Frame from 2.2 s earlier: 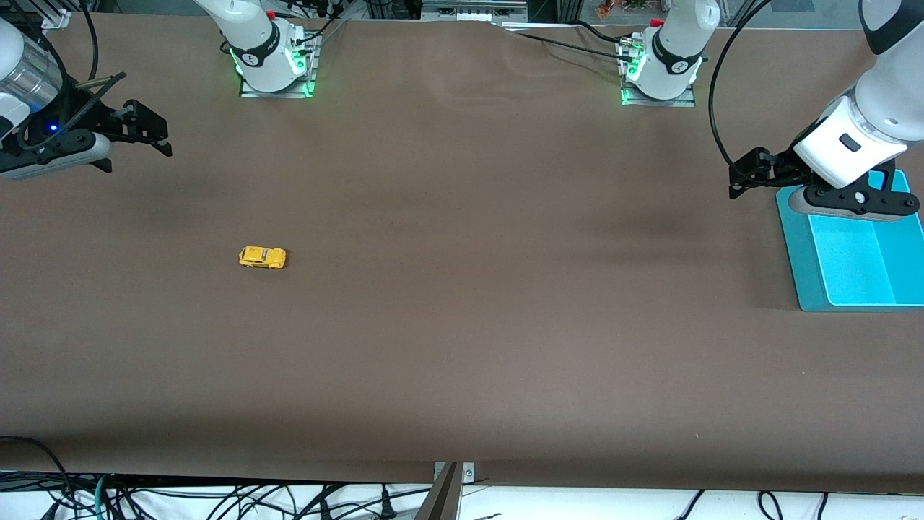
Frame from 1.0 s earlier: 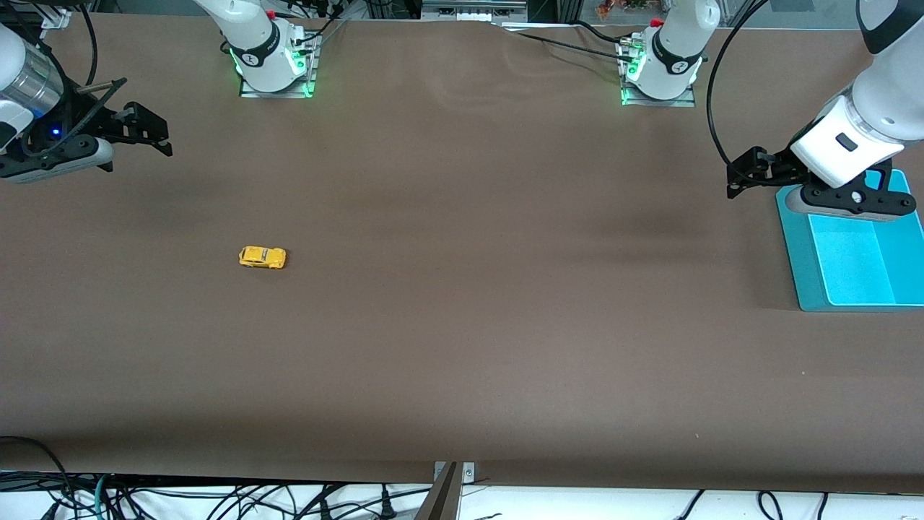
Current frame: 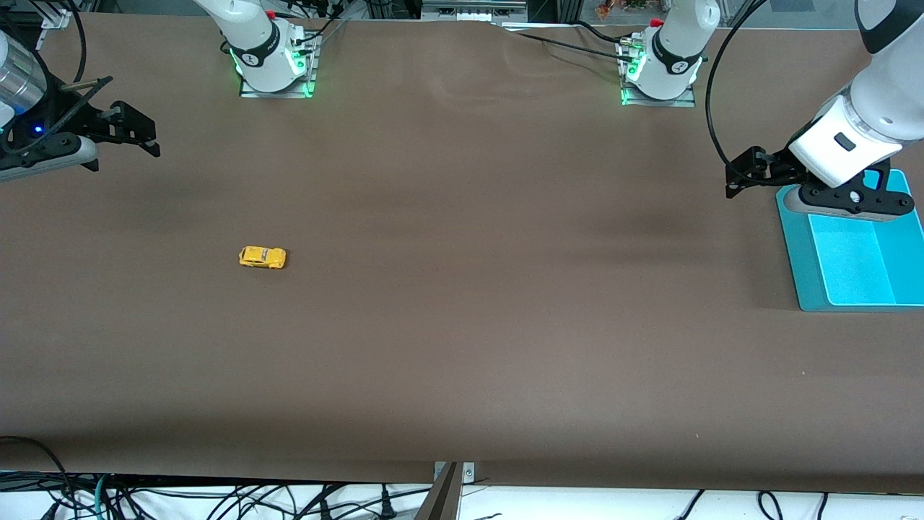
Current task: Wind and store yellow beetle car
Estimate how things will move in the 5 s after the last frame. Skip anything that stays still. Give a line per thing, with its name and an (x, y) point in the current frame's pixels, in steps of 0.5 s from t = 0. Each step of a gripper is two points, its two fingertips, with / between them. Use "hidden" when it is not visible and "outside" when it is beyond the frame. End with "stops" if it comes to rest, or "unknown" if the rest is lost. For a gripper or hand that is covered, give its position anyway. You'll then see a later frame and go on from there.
yellow beetle toy car: (263, 257) (263, 257) (263, 257) (263, 257) (263, 257) (263, 257) (263, 257) (268, 260) (272, 261) (271, 261) (243, 263)
robot's right gripper: (99, 166)/(155, 152) (99, 166)/(155, 152) (116, 181)/(169, 167) (171, 231)/(211, 204) (223, 256)/(241, 219) (242, 267)/(251, 231) (248, 270)/(255, 243) (261, 266)/(264, 250) (263, 271)/(265, 256) (265, 270)/(266, 255) (242, 271)/(243, 256)

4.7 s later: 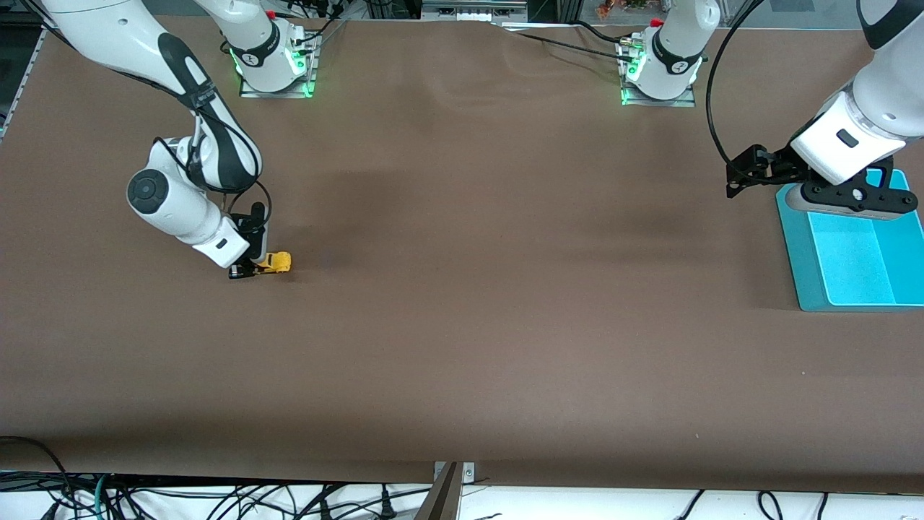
yellow beetle toy car: (269, 261) (217, 264) (202, 264) (198, 264) (291, 254) (445, 239) (599, 222) (690, 212) (724, 208) (755, 205) (755, 205)
robot's left gripper: (731, 191)/(788, 199) (731, 191)/(788, 199) (731, 191)/(788, 199) (731, 191)/(788, 198) (731, 191)/(788, 198) (730, 191)/(787, 198) (730, 190)/(787, 198) (732, 191)/(789, 198) (729, 187)/(786, 194) (745, 188)/(797, 199) (767, 172)/(810, 201)
robot's right gripper: (261, 270)/(262, 255) (211, 272)/(212, 257) (183, 274)/(184, 259) (189, 276)/(190, 252) (183, 289)/(182, 252) (113, 285)/(125, 241) (77, 259)/(102, 213) (70, 248)/(101, 203) (61, 232)/(99, 190) (63, 211)/(114, 181) (105, 171)/(161, 161)

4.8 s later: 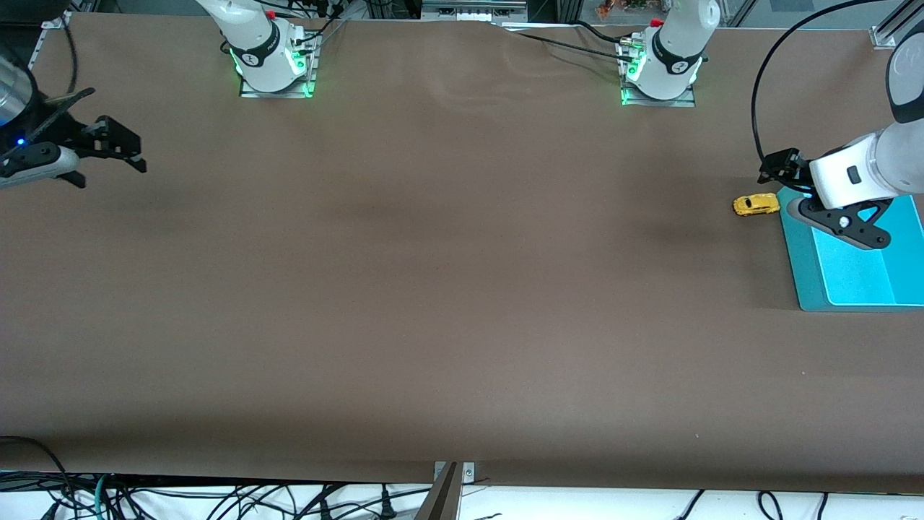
robot's left gripper: (763, 178)/(811, 201) (766, 166)/(796, 201) (783, 193)/(797, 233) (776, 202)/(786, 240) (777, 208)/(783, 246) (767, 201)/(774, 235) (755, 193)/(761, 227) (757, 189)/(764, 221) (757, 197)/(760, 215) (745, 186)/(749, 205) (768, 191)/(771, 212)
robot's right gripper: (87, 183)/(143, 168) (117, 162)/(172, 156) (110, 156)/(166, 150) (102, 153)/(160, 148) stops

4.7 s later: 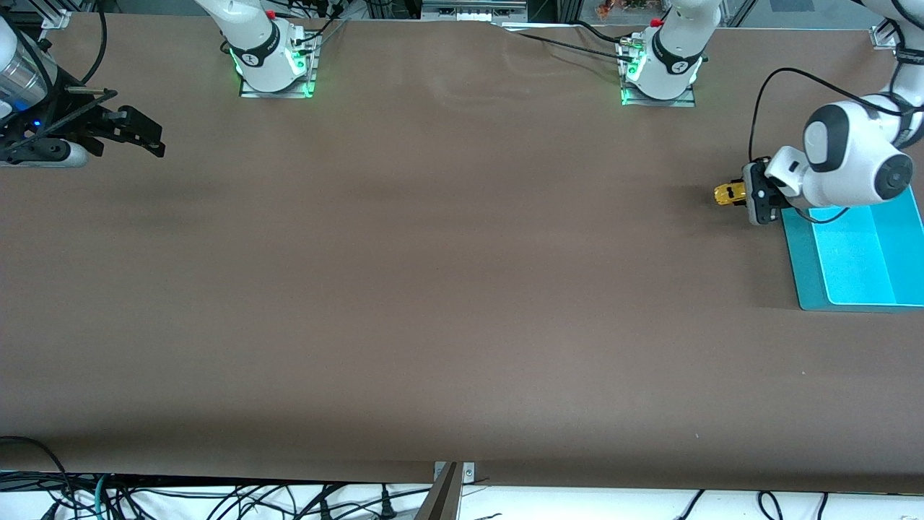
yellow beetle toy car: (739, 192) (798, 209) (852, 225) (840, 240) stops
robot's left gripper: (736, 183)/(739, 202) (817, 195)/(820, 217) (855, 215)/(859, 236) (838, 229)/(843, 250) (858, 224)/(867, 262) (871, 211)/(890, 253) (808, 200)/(849, 236) (784, 219)/(840, 236) (763, 198)/(819, 204) stops

